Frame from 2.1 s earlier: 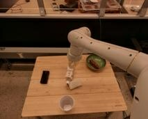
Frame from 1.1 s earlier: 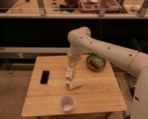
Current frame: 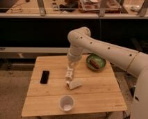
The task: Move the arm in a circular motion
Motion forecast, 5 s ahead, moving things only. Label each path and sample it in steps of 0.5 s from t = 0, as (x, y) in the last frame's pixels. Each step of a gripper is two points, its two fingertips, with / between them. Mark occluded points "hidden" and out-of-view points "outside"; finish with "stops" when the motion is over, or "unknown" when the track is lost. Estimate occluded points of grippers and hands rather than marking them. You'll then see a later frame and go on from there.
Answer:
robot's right gripper: (72, 67)/(70, 67) (72, 67)/(70, 67) (72, 67)/(70, 67) (74, 62)/(71, 62) (86, 55)/(84, 55) (105, 64)/(102, 63) (94, 77)/(91, 76) (68, 81)/(65, 80) (68, 65)/(65, 64) (83, 52)/(80, 51) (100, 66)/(97, 64)

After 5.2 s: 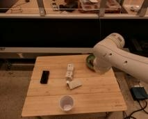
robot's right gripper: (100, 72)/(97, 71) (74, 86)/(71, 85) (59, 80)/(56, 79) (68, 60)/(66, 59) (86, 60)/(84, 59) (93, 72)/(90, 71) (76, 86)/(73, 85) (62, 79)/(59, 79) (70, 64)/(67, 64) (86, 63)/(84, 62) (89, 76)/(86, 75)

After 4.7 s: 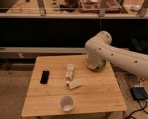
robot's right gripper: (91, 68)/(89, 66) (81, 81)/(78, 79) (61, 83)/(58, 82) (64, 71)/(61, 70) (76, 60)/(74, 59) (90, 68)/(87, 67) (84, 86)/(81, 85) (63, 86)/(60, 85) (54, 75)/(52, 75) (67, 61)/(64, 60) (90, 62)/(87, 61)

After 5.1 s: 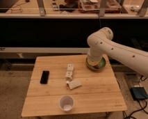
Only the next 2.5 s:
robot's right gripper: (93, 65)/(90, 64) (91, 82)/(87, 81) (62, 85)/(59, 84) (59, 71)/(56, 70) (72, 60)/(69, 59) (91, 63)/(88, 62)

